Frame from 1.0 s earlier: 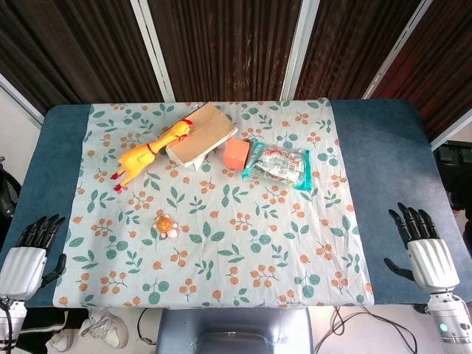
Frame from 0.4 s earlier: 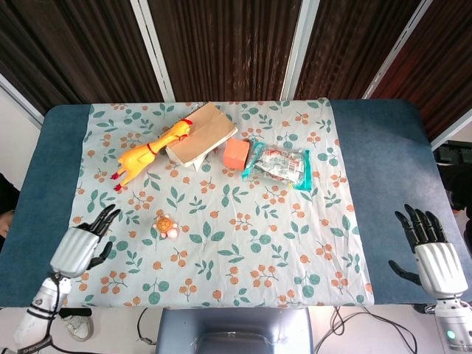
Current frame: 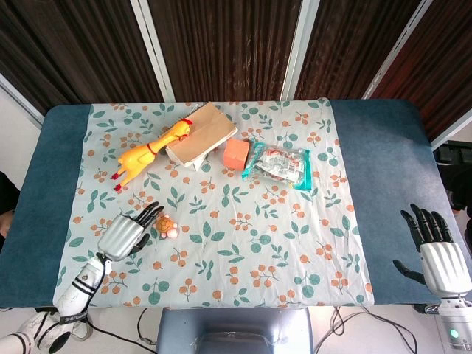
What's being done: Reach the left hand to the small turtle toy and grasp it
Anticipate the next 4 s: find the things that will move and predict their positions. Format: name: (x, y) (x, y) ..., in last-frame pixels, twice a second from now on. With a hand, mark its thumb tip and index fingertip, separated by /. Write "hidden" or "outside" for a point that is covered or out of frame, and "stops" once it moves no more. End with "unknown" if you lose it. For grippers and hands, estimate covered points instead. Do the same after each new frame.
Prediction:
left robot hand: (148, 235)/(163, 207) (156, 236)/(171, 216) (160, 235)/(174, 218) (163, 234)/(172, 222) (163, 232)/(170, 222) (163, 233)/(172, 222) (161, 234)/(175, 216) (161, 231)/(169, 219) (162, 231)/(173, 215)

